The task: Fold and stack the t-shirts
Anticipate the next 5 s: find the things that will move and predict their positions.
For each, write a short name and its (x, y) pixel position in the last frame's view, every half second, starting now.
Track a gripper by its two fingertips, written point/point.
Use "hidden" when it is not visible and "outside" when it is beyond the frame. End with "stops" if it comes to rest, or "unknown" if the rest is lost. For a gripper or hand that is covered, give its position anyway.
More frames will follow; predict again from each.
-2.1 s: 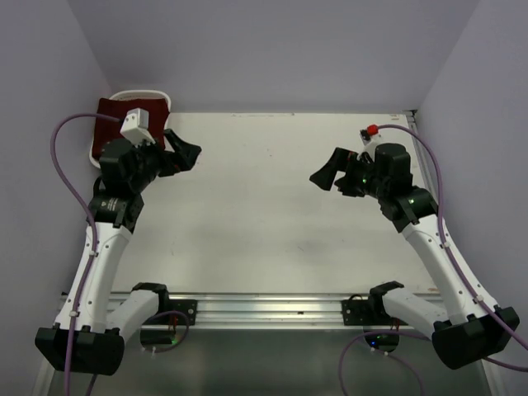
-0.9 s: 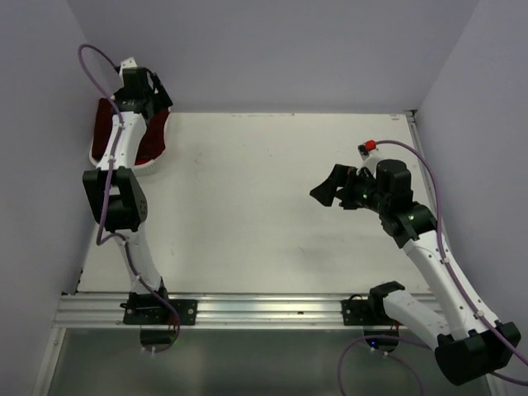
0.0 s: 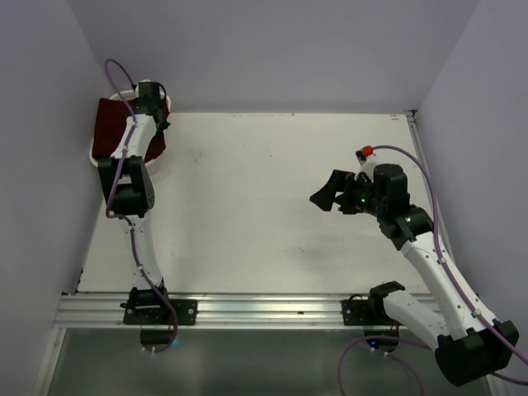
dark red t-shirt: (130, 130) (130, 128) (134, 123) (187, 122) (238, 138) (244, 212) (247, 218) (247, 219) (246, 219) (244, 216) (251, 213)
robot's left gripper: (155, 128)/(159, 127) (147, 131)/(147, 131) (138, 90)/(138, 90) (203, 66)/(203, 66) (198, 54)/(198, 54) (212, 142)/(212, 142) (195, 153)/(195, 153) (192, 159)/(192, 159) (192, 150)/(192, 150) (185, 149)/(186, 149) (181, 163)/(204, 157)
robot's right gripper: (312, 197)/(334, 199) (312, 197)/(334, 199) (311, 200)/(333, 203) (311, 203)/(333, 206) (319, 199)/(341, 206) (320, 200)/(343, 207) (315, 213)/(340, 219) (319, 238)/(340, 241) (318, 252)/(334, 254) (322, 248)/(322, 248) (340, 219)/(340, 219)

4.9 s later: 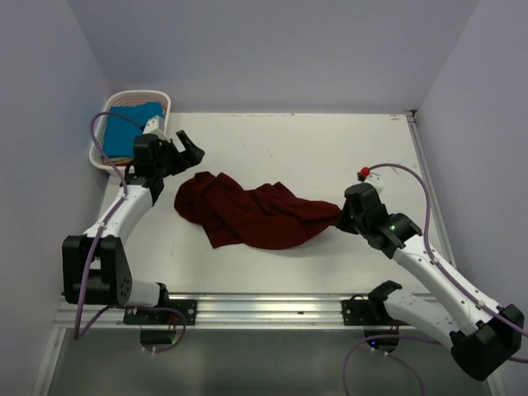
dark red t-shirt: (251, 213) (253, 215) (253, 215) (253, 215) (253, 215) (253, 213) (246, 203) (242, 199) (247, 189) (265, 183) (245, 175)
robot's left gripper: (181, 160)/(203, 153) (192, 197)/(204, 196) (209, 245)/(225, 242) (204, 245)/(222, 241) (213, 240)/(227, 236) (226, 233)/(226, 233) (227, 164)/(227, 164) (222, 140)/(222, 140) (212, 125)/(212, 125) (169, 107)/(169, 107) (125, 101)/(125, 101)
robot's right gripper: (339, 218)/(339, 218) (337, 222)/(337, 222) (334, 218)/(334, 218) (334, 217)/(334, 217) (333, 217)/(333, 217) (333, 220)/(333, 220) (320, 235)/(320, 235) (323, 230)/(323, 230) (332, 204)/(332, 204) (352, 149)/(352, 149) (391, 125)/(391, 125)

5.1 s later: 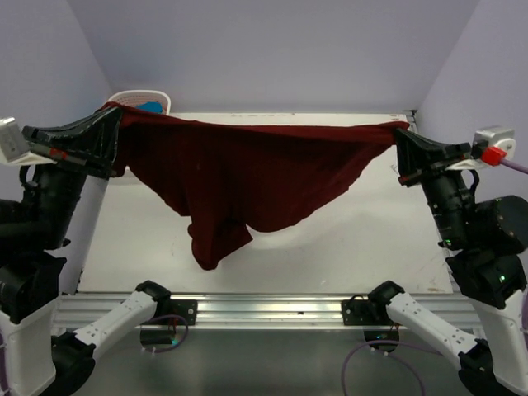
dark red t-shirt: (242, 173) (247, 186) (255, 192) (248, 216) (265, 250) (267, 237) (270, 220) (275, 206) stops
robot's left gripper: (118, 102)/(118, 102) (134, 88)/(134, 88) (173, 103)/(173, 103) (47, 215)/(47, 215) (207, 138)/(207, 138) (209, 157)/(209, 157) (217, 132)/(217, 132) (201, 106)/(227, 108) (215, 166)/(215, 166) (217, 186)/(217, 186) (215, 181)/(215, 181)
robot's right gripper: (398, 126)/(398, 126) (381, 113)/(381, 113) (379, 127)/(379, 127) (444, 186)/(444, 186) (333, 135)/(333, 135) (325, 148)/(325, 148) (340, 126)/(340, 126) (324, 121)/(349, 128) (343, 142)/(343, 142) (332, 167)/(332, 167) (333, 184)/(333, 184)

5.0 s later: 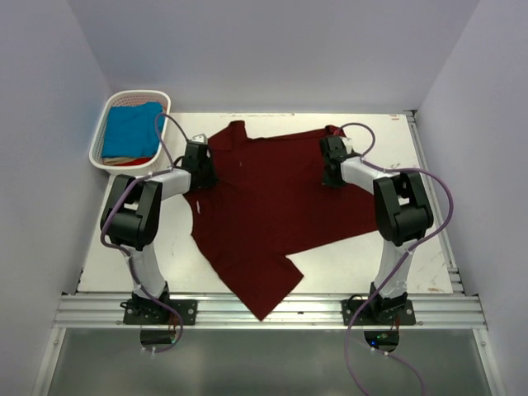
robot's left gripper: (215, 180)/(215, 180) (206, 168)/(206, 168) (202, 178)/(216, 175) (211, 226)/(229, 225) (223, 274)/(239, 276) (215, 300)/(230, 304) (216, 310)/(228, 314) (225, 313)/(225, 313) (230, 303)/(230, 303) (224, 301)/(224, 301) (221, 299)/(221, 299)
robot's right gripper: (333, 184)/(333, 184) (330, 195)/(330, 195) (328, 202)/(332, 203) (334, 188)/(351, 194) (341, 206)/(359, 211) (342, 206)/(360, 212) (343, 210)/(361, 215) (343, 210)/(361, 216) (346, 211)/(365, 216) (349, 215)/(370, 222) (350, 220)/(375, 229)

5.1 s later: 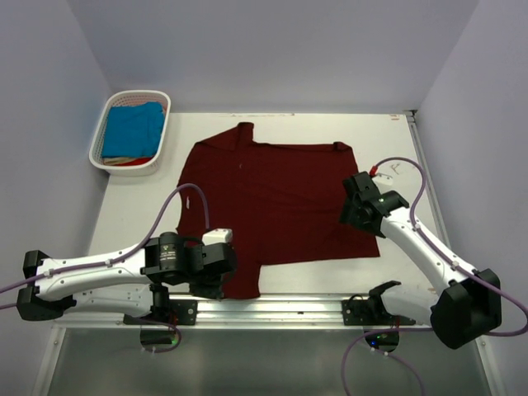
dark red t-shirt: (266, 208) (266, 208) (266, 208) (266, 208) (266, 208) (266, 208) (265, 207) (264, 205) (264, 203) (264, 201) (265, 196)
robot's left gripper: (221, 299)/(221, 299) (222, 293)/(222, 293) (224, 292)/(224, 292) (224, 291)/(224, 291) (223, 291)/(223, 291) (220, 291)/(220, 291) (214, 284)/(214, 284) (215, 264)/(215, 264) (213, 255)/(213, 255) (209, 239)/(209, 239) (206, 228)/(206, 228)
robot's right gripper: (350, 221)/(375, 230) (355, 240)/(377, 254) (367, 239)/(381, 259) (371, 244)/(381, 262) (372, 245)/(377, 256) (371, 246)/(374, 251) (370, 248)/(370, 248) (369, 245)/(369, 245) (377, 229)/(377, 229) (371, 224)/(371, 224) (367, 216)/(367, 216)

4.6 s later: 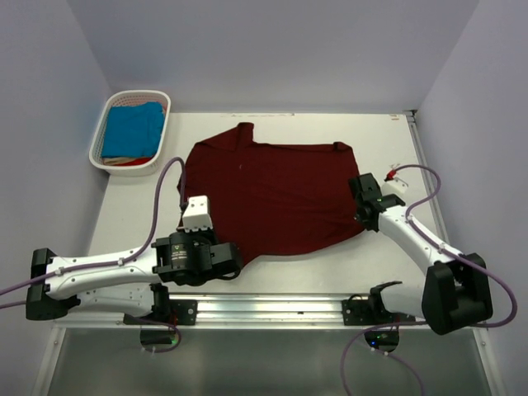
dark red t-shirt: (264, 200) (265, 194) (266, 191) (267, 189) (267, 187) (268, 186) stops
robot's left gripper: (209, 236)/(209, 236) (207, 223)/(207, 223) (204, 210)/(204, 210) (206, 196)/(206, 196) (204, 184)/(204, 184) (208, 175)/(208, 175) (205, 172)/(205, 172) (203, 171)/(203, 171) (203, 169)/(203, 169) (205, 164)/(205, 164) (204, 164)/(204, 164)
robot's right gripper: (370, 220)/(370, 220) (367, 213)/(367, 213) (367, 209)/(367, 209) (367, 209)/(367, 209) (368, 209)/(368, 209) (369, 208)/(369, 208) (368, 206)/(368, 206) (365, 199)/(365, 199) stops

